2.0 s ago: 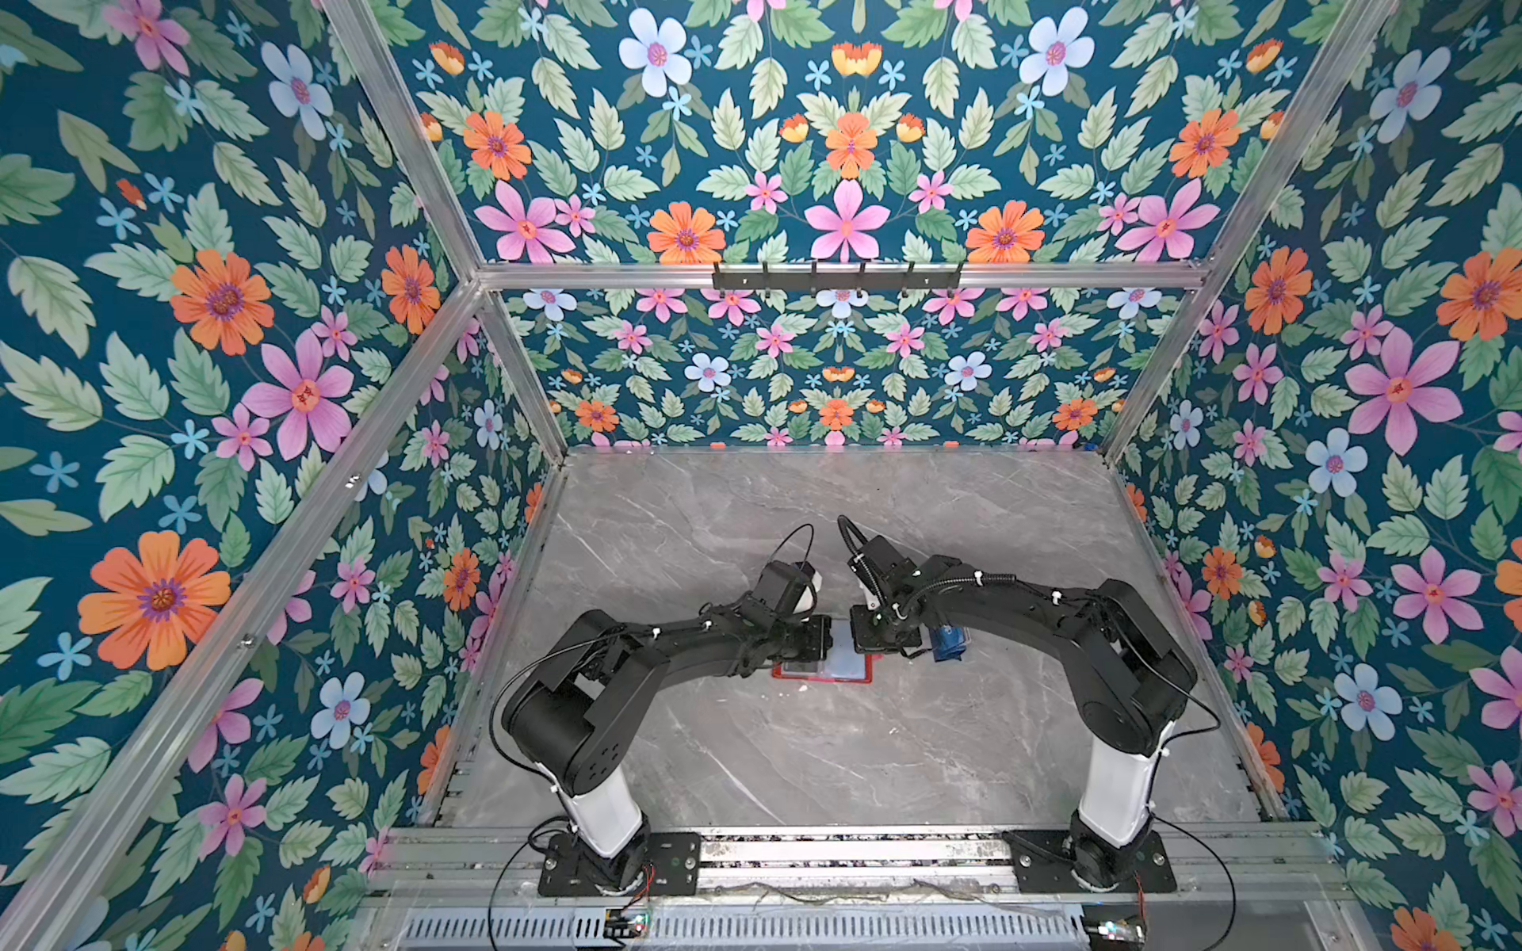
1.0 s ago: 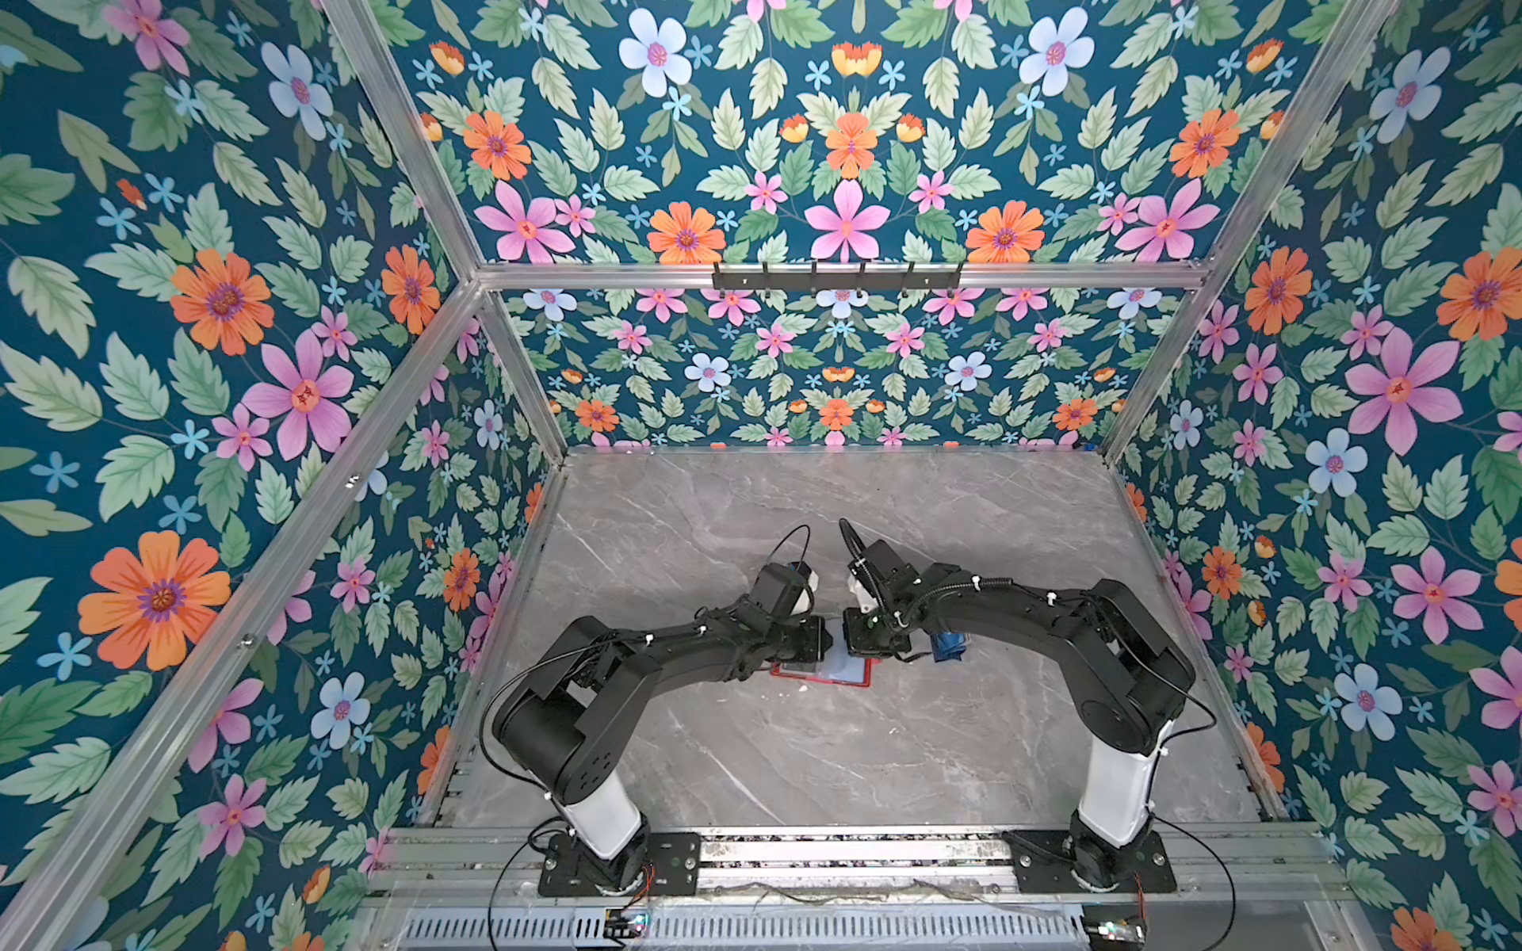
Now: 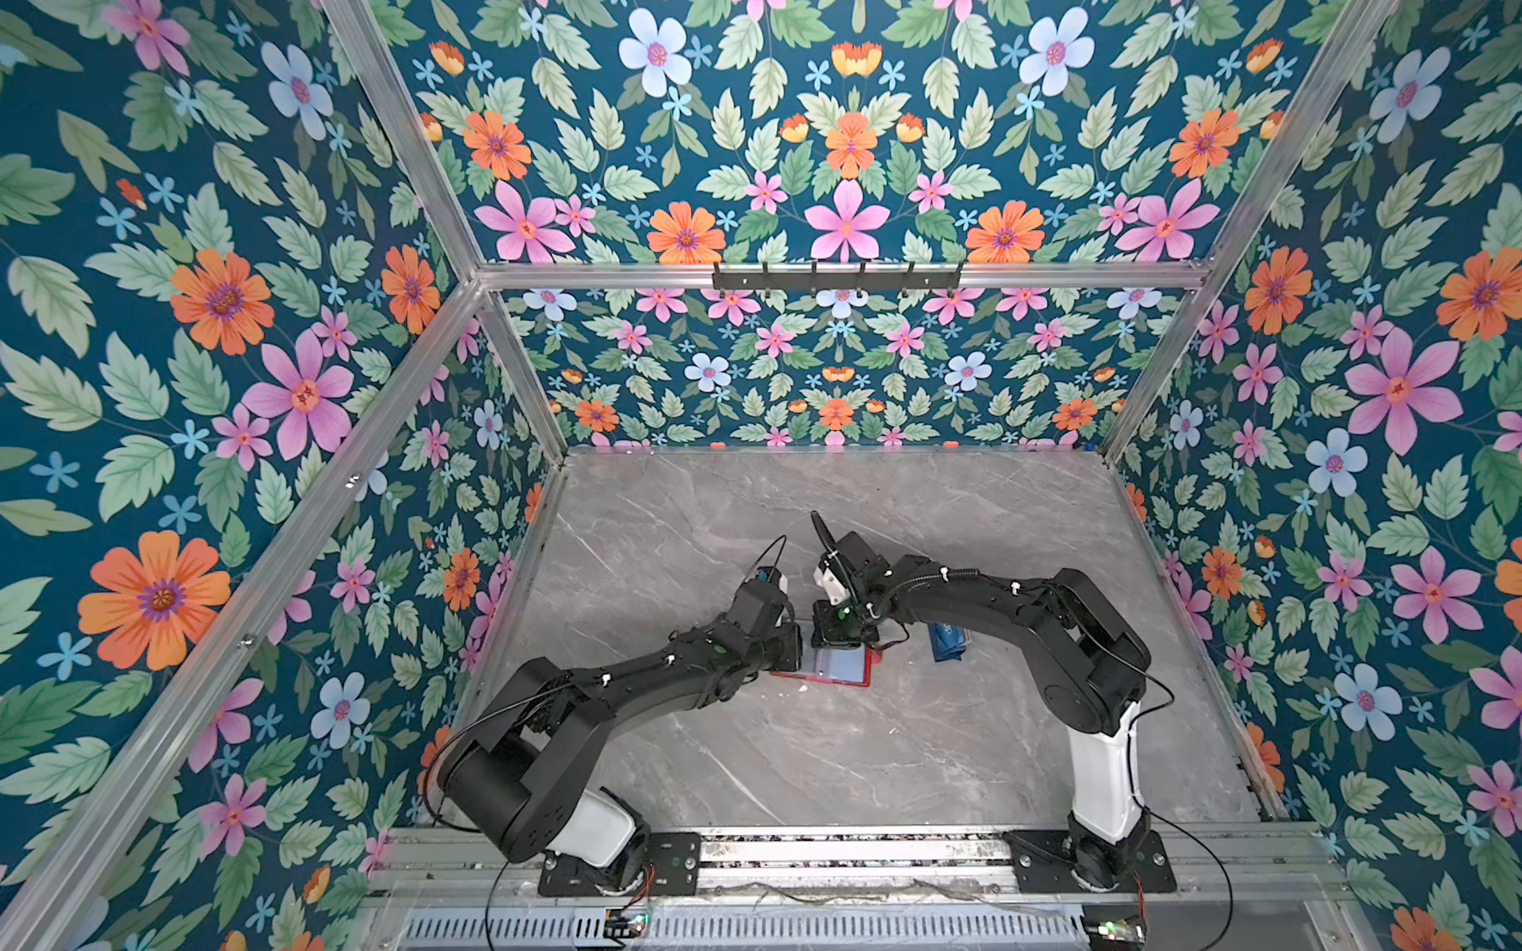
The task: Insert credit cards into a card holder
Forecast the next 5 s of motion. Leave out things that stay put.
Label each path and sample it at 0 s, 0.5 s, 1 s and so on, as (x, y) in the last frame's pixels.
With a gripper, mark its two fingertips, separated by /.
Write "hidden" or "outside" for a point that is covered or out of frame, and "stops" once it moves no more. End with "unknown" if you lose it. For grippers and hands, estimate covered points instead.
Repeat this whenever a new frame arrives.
robot's left gripper: (790, 640)/(799, 640) (794, 648)/(803, 648) (832, 616)/(842, 617) (897, 608)/(913, 610) (921, 614)/(937, 616) stops
robot's right gripper: (813, 643)/(819, 643) (817, 639)/(822, 639) (870, 612)/(881, 612) (941, 611)/(962, 614) (949, 616)/(974, 621) (945, 615)/(968, 619) (944, 619)/(966, 623) stops

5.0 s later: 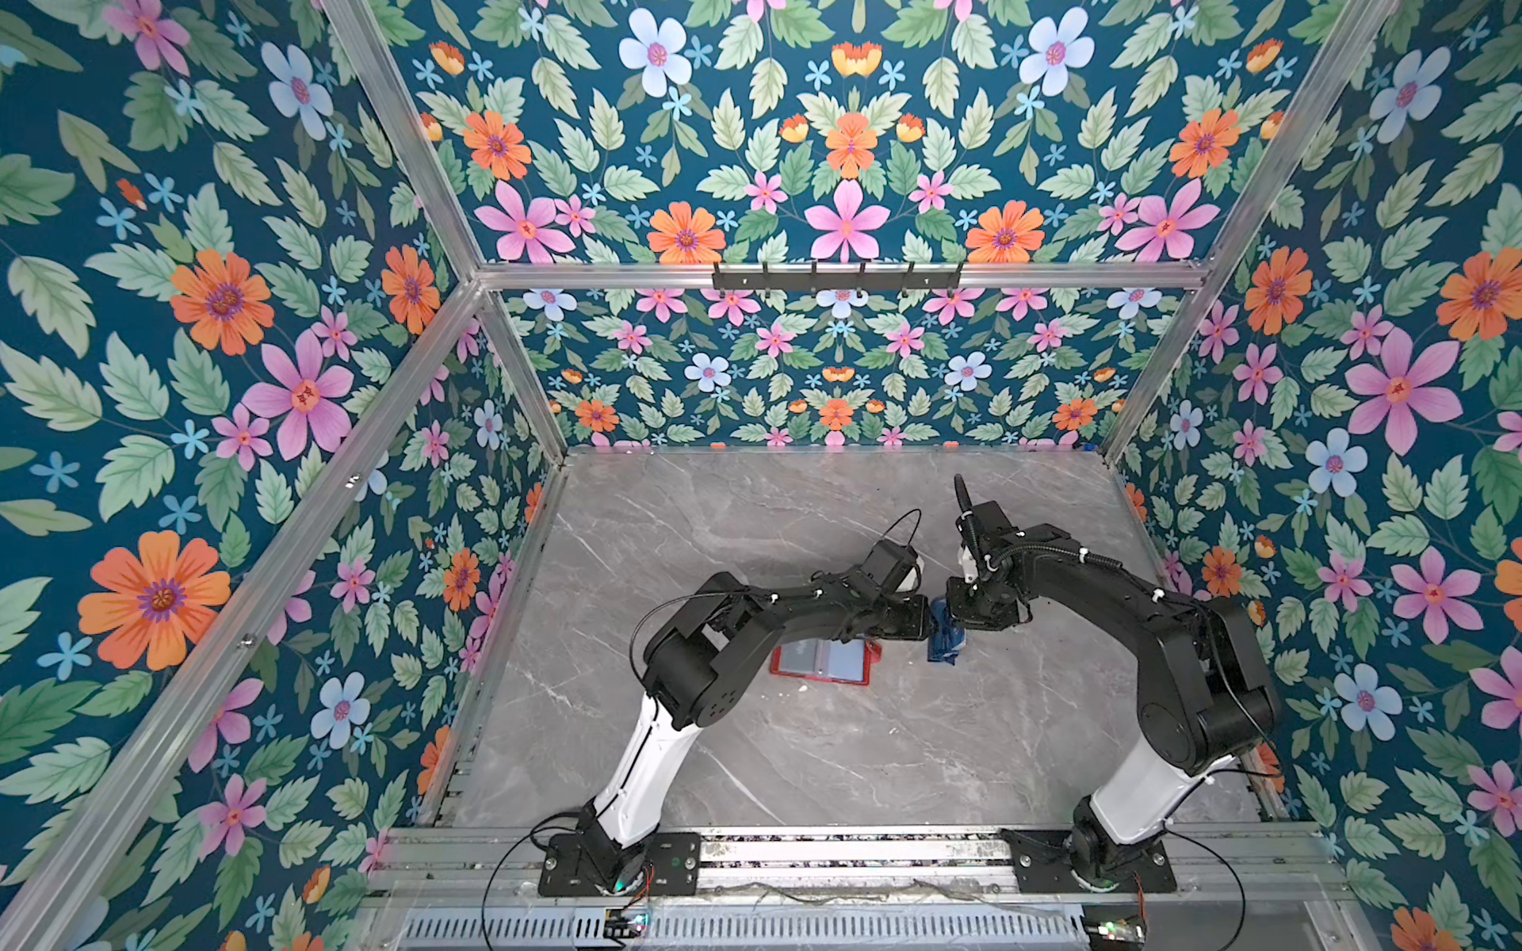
blue credit card: (944, 628) (951, 625) (956, 623) (937, 621) (918, 618) (899, 616) (862, 629) (839, 640) stops
robot's left gripper: (923, 626)/(935, 626) (923, 626)/(935, 626) (922, 626)/(933, 626) (923, 625)/(935, 625) (912, 610)/(928, 611) (827, 616)/(844, 617) (756, 633)/(771, 632) (770, 639)/(780, 638) stops
robot's right gripper: (954, 623)/(966, 625) (958, 621)/(969, 622) (962, 617)/(971, 618) (966, 613)/(967, 613) (954, 609)/(955, 609) (900, 617)/(901, 617) (857, 630)/(858, 630) (837, 640)/(838, 640) stops

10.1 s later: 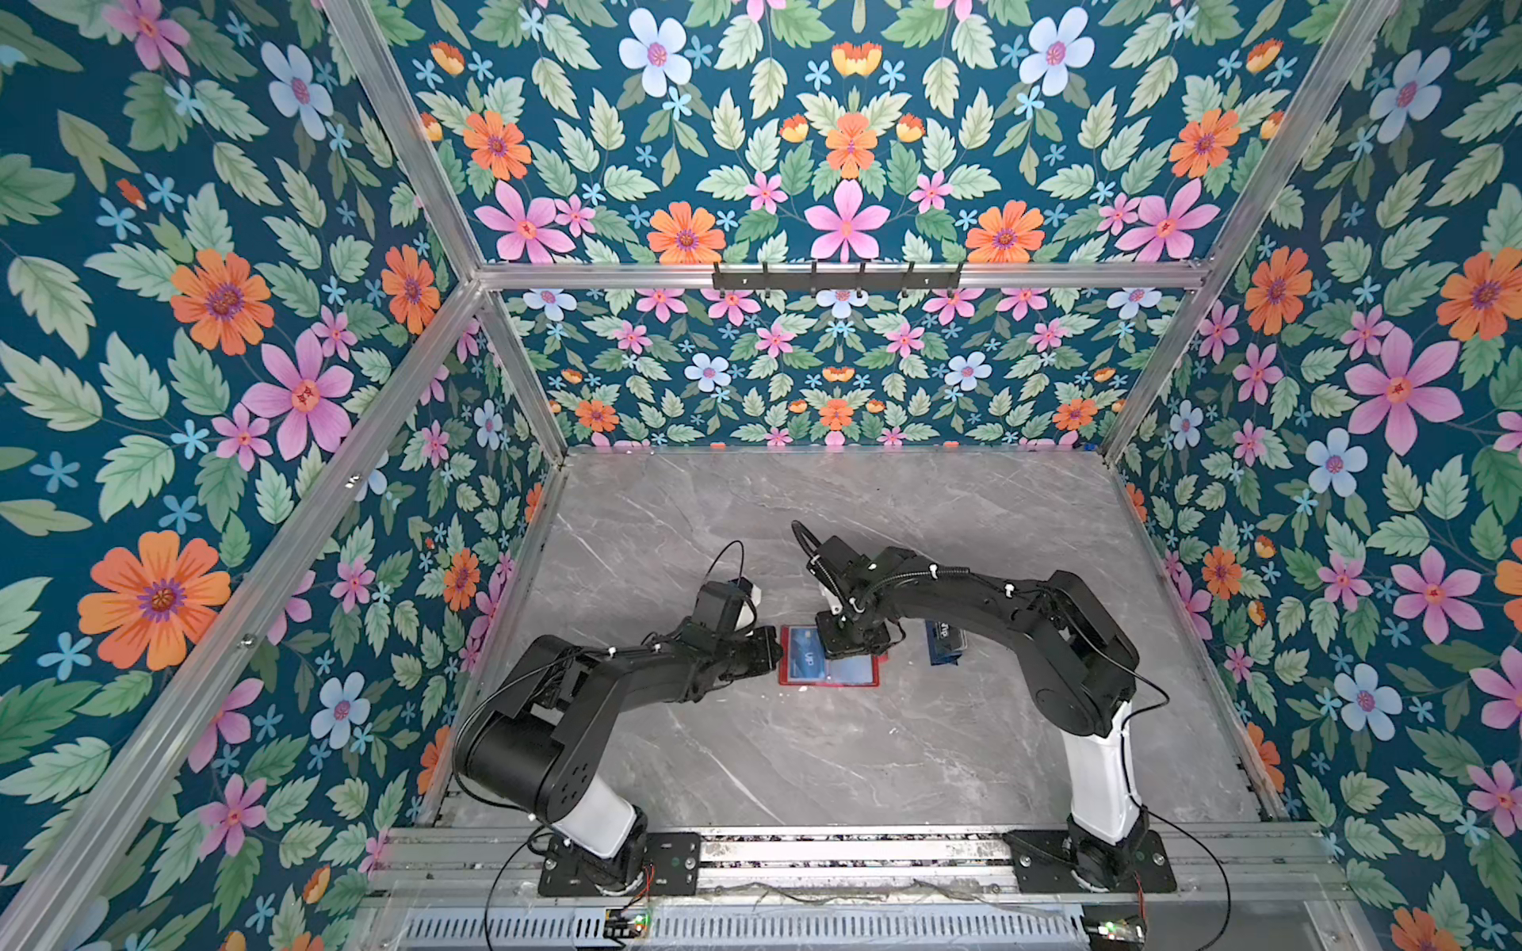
robot's left gripper: (781, 652)/(781, 652) (793, 635)/(805, 634) (823, 645)/(833, 645) (833, 647)/(842, 647) (842, 650)/(843, 650) (838, 648)/(838, 648) (838, 647)/(838, 647) (830, 645)/(841, 645) (809, 636)/(824, 636) (792, 633)/(807, 633) (786, 645)/(798, 645)
robot's right gripper: (827, 654)/(845, 650) (852, 650)/(865, 649) (863, 659)/(871, 658) (863, 658)/(871, 658) (863, 658)/(872, 657) (870, 650)/(878, 650) (866, 653)/(873, 653) (857, 651)/(873, 650) (843, 645)/(869, 644) (824, 644)/(849, 641) (824, 652)/(838, 650)

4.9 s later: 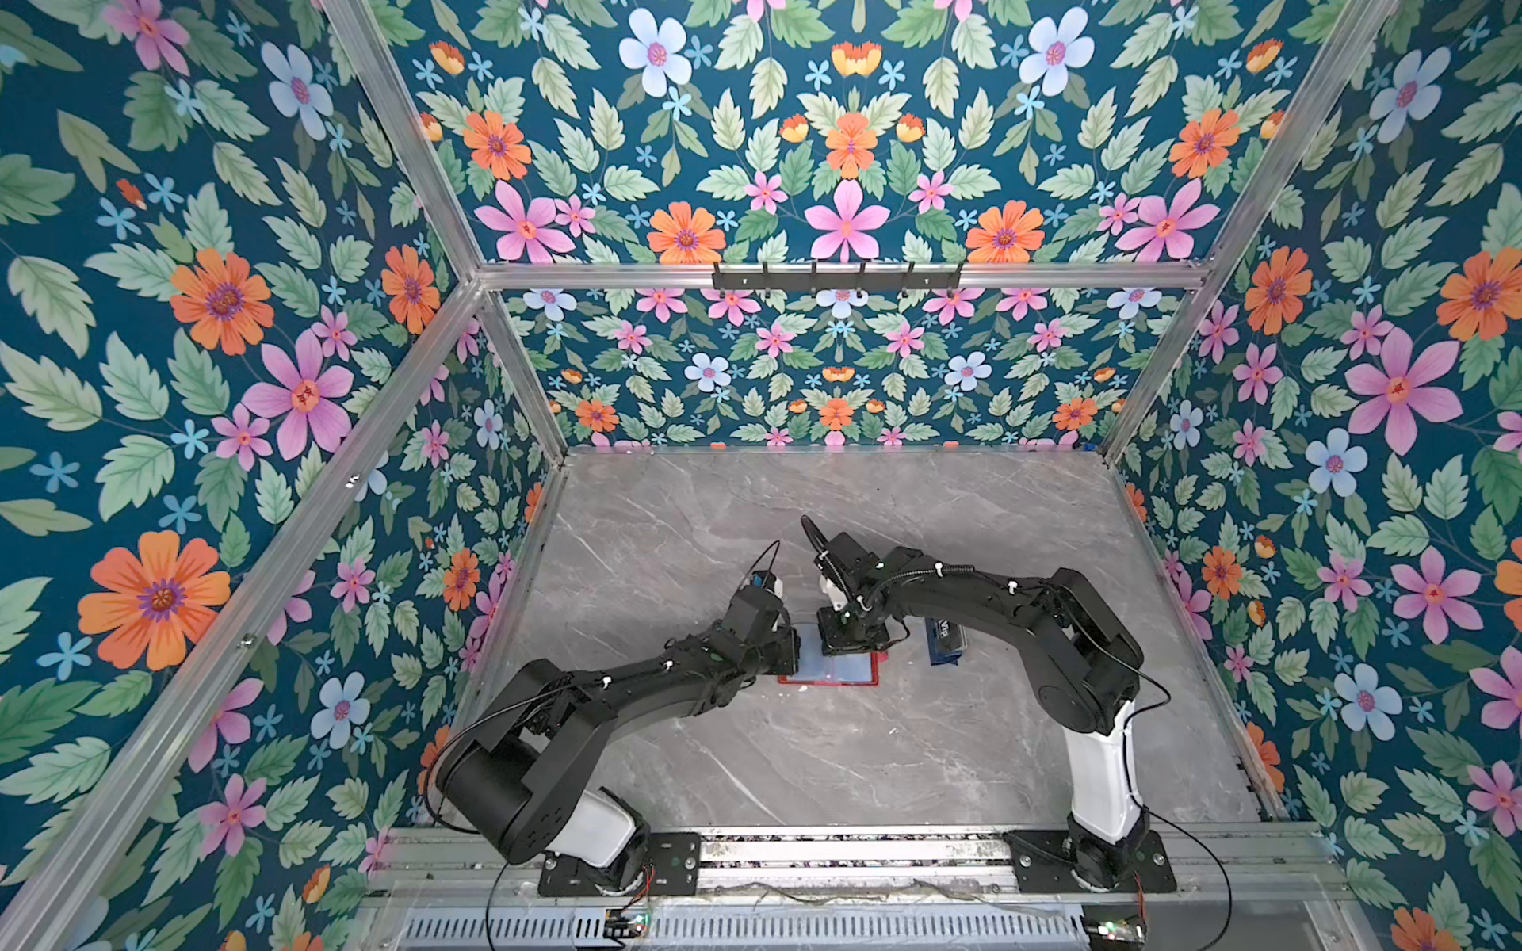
robot's left gripper: (787, 642)/(799, 642) (785, 647)/(797, 647) (837, 617)/(851, 618) (909, 608)/(925, 611) (924, 620)/(939, 622) stops
robot's right gripper: (825, 652)/(839, 650) (834, 643)/(850, 641) (902, 615)/(920, 616) (955, 615)/(981, 622) (948, 620)/(975, 626) stops

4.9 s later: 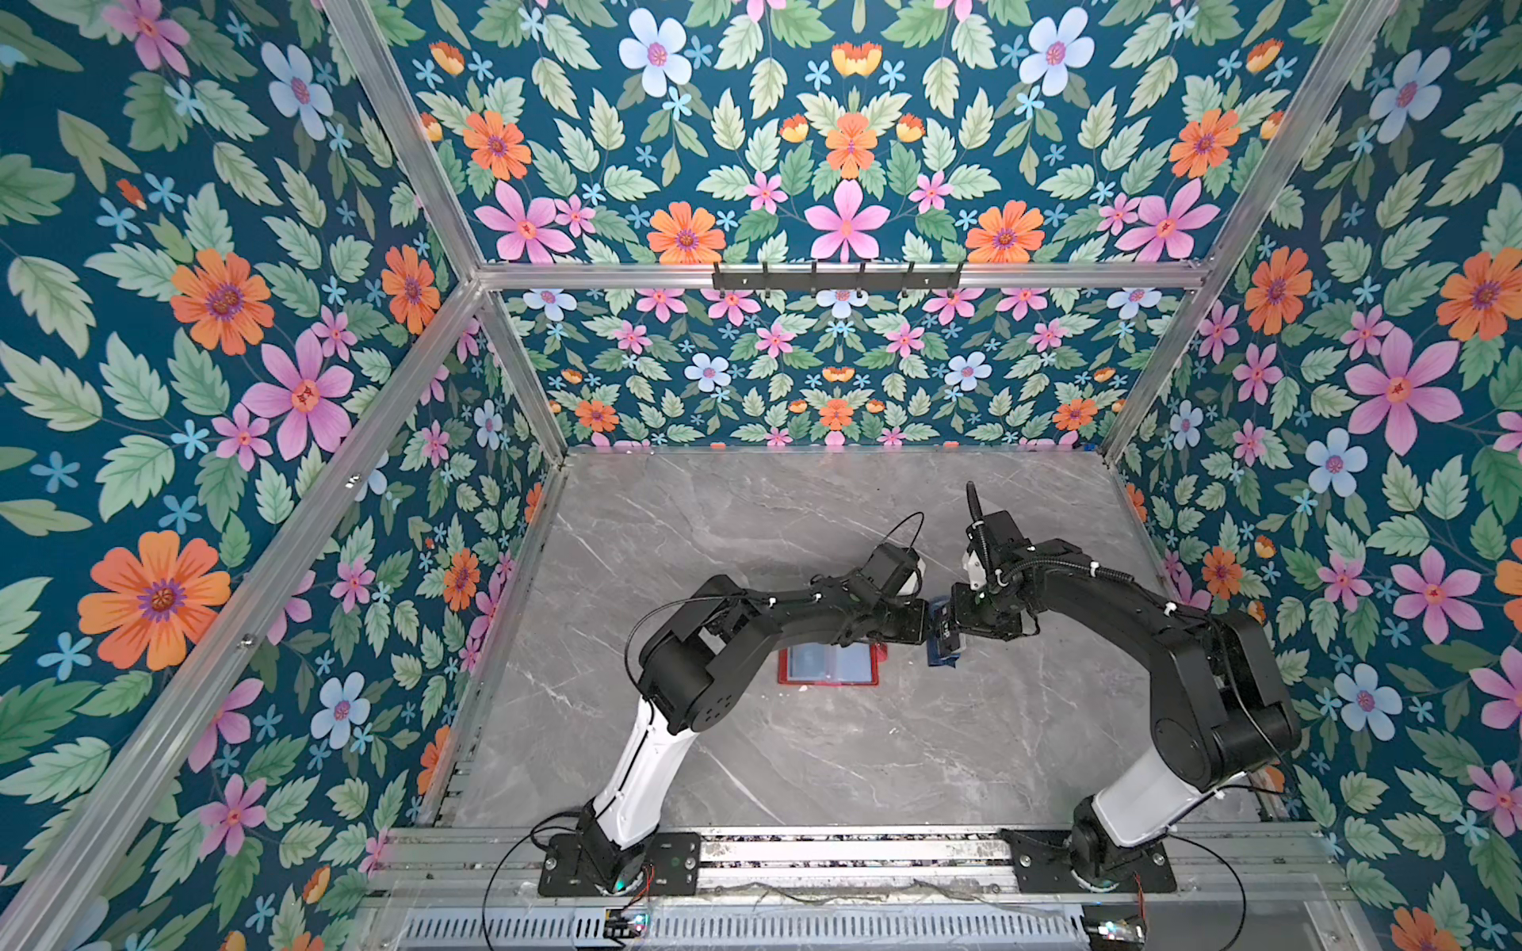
black credit card: (944, 632) (946, 632) (952, 630) (955, 628) (950, 630) (945, 628) (950, 628) (958, 624) (954, 616) (918, 617) (875, 630)
robot's left gripper: (924, 629)/(933, 629) (923, 629)/(933, 629) (924, 629)/(933, 630) (924, 630)/(933, 630) (924, 630)/(933, 630) (922, 631)/(931, 631) (922, 631)/(931, 631) (923, 631)/(932, 632) (921, 623)/(935, 624) (869, 612)/(885, 615) (776, 636)/(792, 635)
robot's right gripper: (951, 627)/(969, 630) (945, 630)/(964, 633) (950, 629)/(969, 632) (956, 624)/(973, 626) (955, 624)/(968, 626) (952, 623)/(962, 625) (955, 621)/(963, 621) (958, 618)/(959, 618) (960, 613)/(961, 614) (923, 613)/(924, 614) (876, 625)/(877, 625)

